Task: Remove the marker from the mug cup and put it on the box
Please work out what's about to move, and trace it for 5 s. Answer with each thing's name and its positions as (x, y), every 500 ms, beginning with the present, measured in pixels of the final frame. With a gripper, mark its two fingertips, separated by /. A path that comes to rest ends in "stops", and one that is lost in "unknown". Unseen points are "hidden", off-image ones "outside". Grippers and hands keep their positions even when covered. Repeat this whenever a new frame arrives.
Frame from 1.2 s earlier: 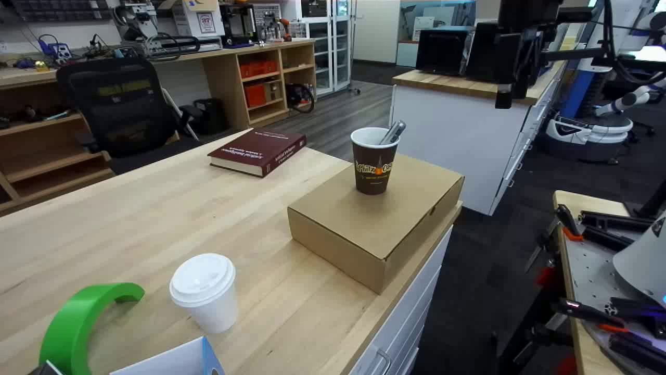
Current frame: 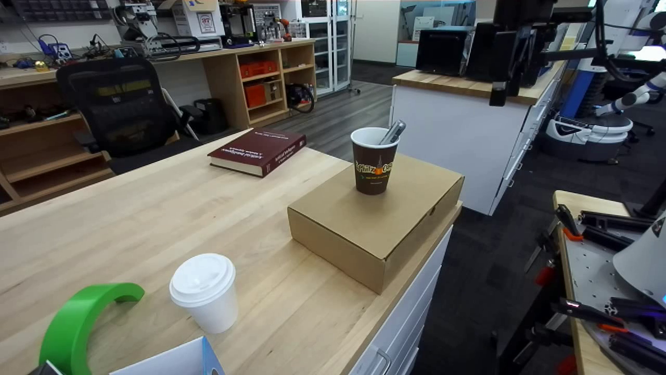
gray marker with black cap: (382, 148) (382, 148) (382, 148) (382, 148) (382, 148) (382, 148) (382, 148) (381, 149) (383, 139) (386, 125) (389, 110)
gripper: (509, 96)/(496, 105) (473, 91)/(465, 100) (447, 94)/(444, 106) (420, 97)/(419, 112) (396, 112)/(396, 128) (393, 115)/(392, 131) (396, 115)/(394, 130) (396, 120)/(395, 133) (397, 131)/(397, 137) (401, 128)/(401, 132) (409, 93)/(409, 97)

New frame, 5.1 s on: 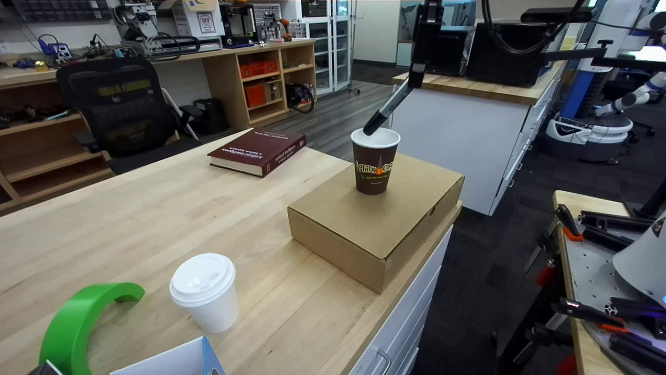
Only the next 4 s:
gray marker with black cap: (390, 106) (391, 110) (392, 114) (393, 119) (396, 140) (401, 147) (410, 165) (416, 179) (417, 177)
gripper: (414, 81)/(414, 85) (428, 44)/(427, 47) (426, 77)/(424, 81) (411, 100)/(410, 105) (415, 124)/(414, 129) (421, 133)/(419, 138) (436, 167)/(436, 173) (442, 167)/(442, 183) (443, 161)/(442, 183)

